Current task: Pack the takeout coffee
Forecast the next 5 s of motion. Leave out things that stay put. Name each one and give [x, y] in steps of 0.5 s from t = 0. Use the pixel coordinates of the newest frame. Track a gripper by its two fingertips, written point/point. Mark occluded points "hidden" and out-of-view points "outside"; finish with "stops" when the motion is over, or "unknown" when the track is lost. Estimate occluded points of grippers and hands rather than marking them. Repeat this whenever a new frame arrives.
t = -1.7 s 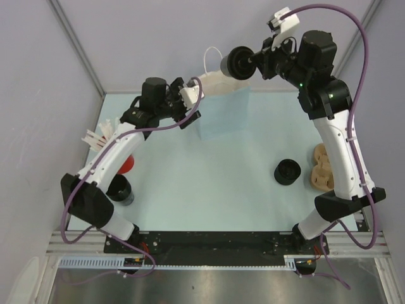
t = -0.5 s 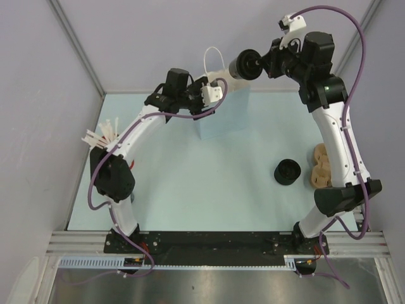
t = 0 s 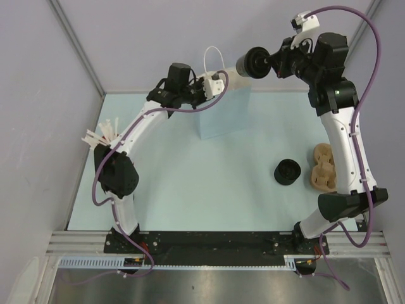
light blue paper bag: [223, 105] [224, 104] [225, 110] [227, 122] [229, 129] [228, 133] stops
black lidded coffee cup: [254, 63] [256, 63] [257, 63] [252, 68] [240, 84] [232, 98] [227, 105] [220, 114] [217, 118] [214, 123] [214, 126]
robot's left gripper: [211, 95]/[211, 98] [213, 101]/[213, 101] [218, 108]/[218, 108] [225, 111]/[225, 111] [228, 119]/[228, 119] [224, 117]/[228, 130] [219, 110]/[227, 134] [204, 92]/[216, 115] [196, 73]/[212, 96] [198, 73]/[214, 93] [200, 77]/[213, 92]
robot's right gripper: [269, 57]/[269, 57] [270, 59]/[270, 59] [273, 58]/[273, 58] [271, 60]/[271, 60] [251, 78]/[251, 78] [244, 92]/[244, 92] [237, 99]/[237, 99] [225, 108]/[225, 108] [227, 109]/[227, 109] [223, 116]/[223, 116] [221, 120]/[221, 120]

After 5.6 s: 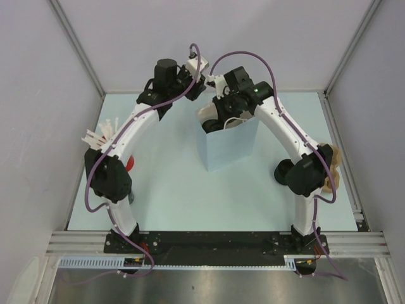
robot's left gripper: [201, 82]/[206, 87] [197, 80]/[207, 89] [206, 87]/[208, 88] [206, 86]/[206, 86] [203, 86]/[203, 86] [202, 90]/[202, 90] [202, 90]/[202, 90] stops
robot's right gripper: [220, 123]/[220, 123] [219, 125]/[219, 125] [219, 126]/[219, 126] [220, 128]/[220, 128] [219, 131]/[219, 131] [220, 136]/[220, 136] [221, 138]/[221, 138] [219, 138]/[219, 138] [218, 138]/[221, 136] [216, 141]/[225, 133] [217, 127]/[230, 117]

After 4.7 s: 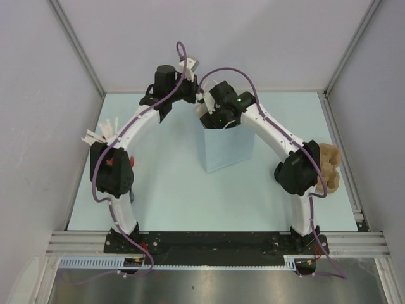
robot's left gripper: [204, 91]/[204, 91] [205, 92]/[205, 92] [209, 87]/[209, 87] [212, 79]/[214, 80] [199, 72]/[215, 83] [152, 62]/[175, 74] [109, 86]/[136, 90] [106, 93]/[133, 100] [114, 105]/[137, 112] [110, 109]/[133, 116] [112, 115]/[132, 121]
robot's right gripper: [215, 138]/[226, 129] [218, 124]/[231, 114] [226, 101]/[242, 91] [239, 89]/[256, 80] [247, 96]/[267, 86] [278, 92]/[300, 86] [279, 98]/[302, 90] [276, 106]/[298, 97] [272, 108]/[293, 99] stops

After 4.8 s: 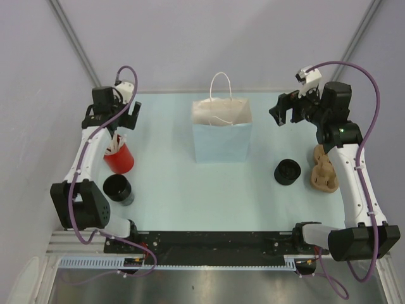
white wrapped straw: [116, 139] [116, 139] [116, 139] [116, 139] [116, 140] [116, 141] [115, 139] [113, 133] [120, 126] [140, 121] [178, 116]
robot's left gripper: [111, 113]/[132, 120] [113, 116]/[130, 122] [115, 118]/[128, 123] [114, 123]/[125, 127] [116, 124]/[122, 126] [118, 125]/[118, 125] [117, 118]/[117, 118] [117, 107]/[117, 107] [126, 94]/[126, 94] [147, 79]/[147, 79] [201, 74]/[201, 75]
robot's right gripper: [270, 110]/[291, 101] [269, 110]/[290, 101] [269, 111]/[289, 101] [268, 111]/[288, 102] [268, 112]/[288, 102] [268, 112]/[288, 102] [268, 112]/[287, 103] [267, 113]/[287, 103] [273, 111]/[293, 102] [284, 107]/[305, 100] [288, 113]/[310, 108]

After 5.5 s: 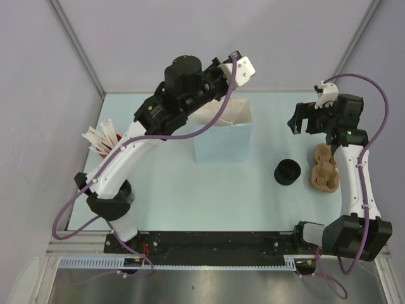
white wrapped straw: [218, 111] [230, 119] hidden hidden hidden hidden hidden hidden [241, 122] stops
robot's left gripper: [236, 69]/[237, 70] [254, 87]/[254, 87] [258, 98]/[258, 98] [257, 105]/[257, 105] [254, 111]/[254, 111] [249, 111]/[250, 112] [248, 108]/[251, 115] [248, 90]/[259, 113] [234, 71]/[250, 95] [166, 56]/[190, 72] [143, 79]/[164, 89]

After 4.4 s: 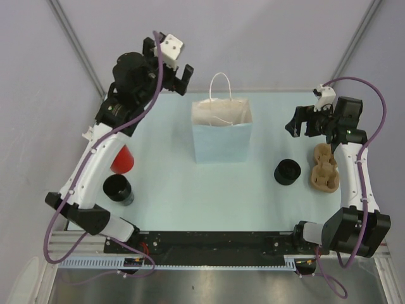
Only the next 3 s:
robot's left gripper: [168, 54]/[193, 71] [145, 79]/[166, 89] [129, 79]/[151, 90] [103, 75]/[132, 87] [68, 78]/[106, 86] [53, 79]/[87, 83] [60, 86]/[94, 91]
robot's right gripper: [286, 126]/[306, 123] [286, 127]/[305, 123] [293, 111]/[316, 103] [305, 89]/[334, 77] [319, 82]/[353, 72] [326, 81]/[362, 73] [337, 75]/[374, 73]

